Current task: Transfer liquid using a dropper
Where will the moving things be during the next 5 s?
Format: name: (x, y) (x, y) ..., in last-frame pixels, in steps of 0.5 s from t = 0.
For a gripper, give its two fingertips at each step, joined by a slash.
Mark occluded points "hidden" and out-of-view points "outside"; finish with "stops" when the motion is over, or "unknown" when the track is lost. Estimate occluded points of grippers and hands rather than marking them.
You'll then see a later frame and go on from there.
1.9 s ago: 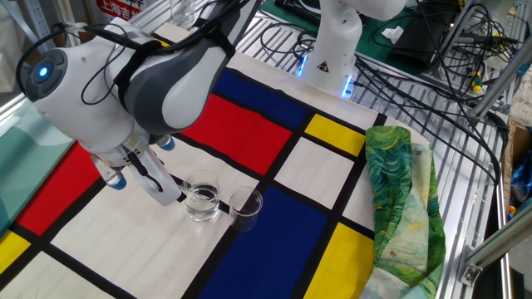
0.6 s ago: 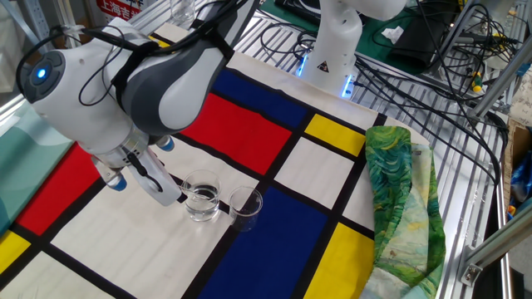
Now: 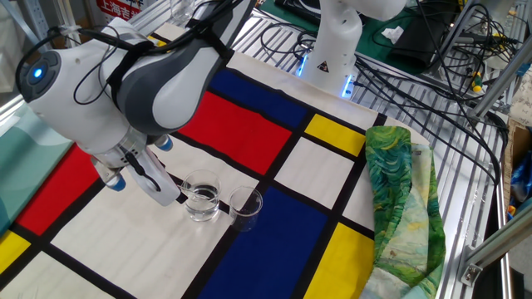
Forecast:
gripper: (164, 172)/(183, 198) (164, 172)/(183, 198) (164, 172)/(183, 198) (164, 173)/(184, 198) (164, 173)/(184, 198) (164, 173)/(184, 198) (173, 181)/(174, 181) stops

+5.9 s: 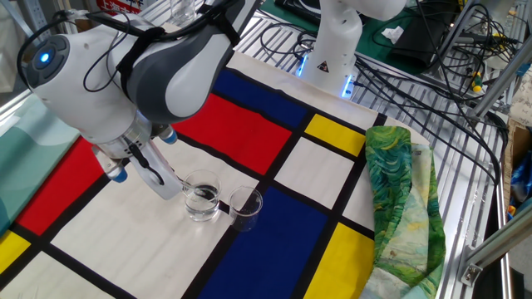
gripper: (173, 178)/(174, 178) (173, 178)/(174, 178) (173, 178)/(174, 178) (167, 165)/(187, 193) (169, 166)/(188, 194) (170, 167)/(190, 195) (172, 170)/(192, 198) (172, 175)/(191, 203) stops

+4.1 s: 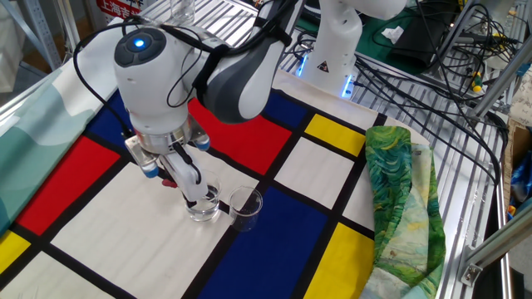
glass dropper with red bulb: (186, 191) (186, 191) (186, 191) (186, 191) (188, 193) (189, 193) (189, 191) (187, 187) (184, 184) (180, 180) (182, 178)
gripper: (172, 176)/(191, 203) (170, 176)/(190, 204) (170, 176)/(190, 204) (170, 176)/(190, 204) (170, 176)/(190, 204) (171, 178)/(189, 202) (179, 184)/(180, 185) (177, 179)/(178, 180) (174, 176)/(175, 177) (170, 173)/(170, 174) (170, 171)/(171, 172)

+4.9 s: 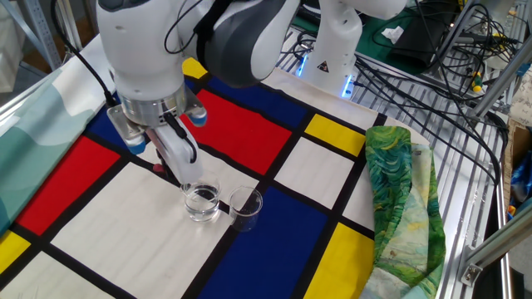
glass dropper with red bulb: (180, 178) (189, 178) (203, 177) (215, 179) (222, 185) (228, 191) (231, 194) (235, 197) (237, 199) stops
gripper: (170, 171)/(171, 172) (175, 171)/(176, 172) (193, 170)/(194, 172) (201, 172)/(202, 173) (210, 177)/(211, 178) (217, 185)/(218, 186) (224, 187)/(225, 188) (228, 188)/(229, 190) (231, 192)/(232, 194) stops

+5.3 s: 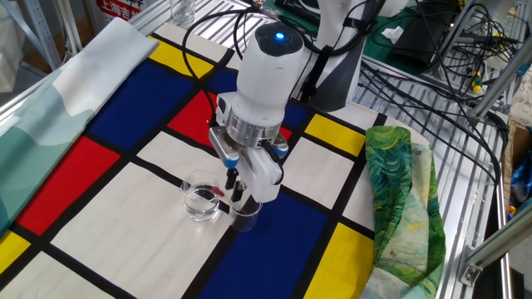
gripper: (232, 194)/(233, 195) (232, 194)/(233, 195) (225, 181)/(241, 210) (222, 177)/(239, 208) (219, 174)/(235, 204) (217, 174)/(232, 203) (215, 174)/(230, 205) stops

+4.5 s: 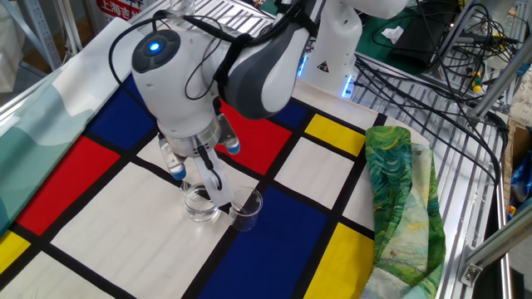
glass dropper with red bulb: (232, 203) (231, 202) (231, 202) (231, 202) (230, 201) (230, 201) (230, 194) (231, 182) stops
gripper: (213, 175)/(227, 205) (211, 175)/(226, 205) (211, 176)/(226, 206) (210, 178)/(225, 208) (210, 178)/(225, 208) (210, 178)/(225, 208) (218, 190)/(218, 191) (219, 175)/(219, 175) (220, 169)/(220, 169) stops

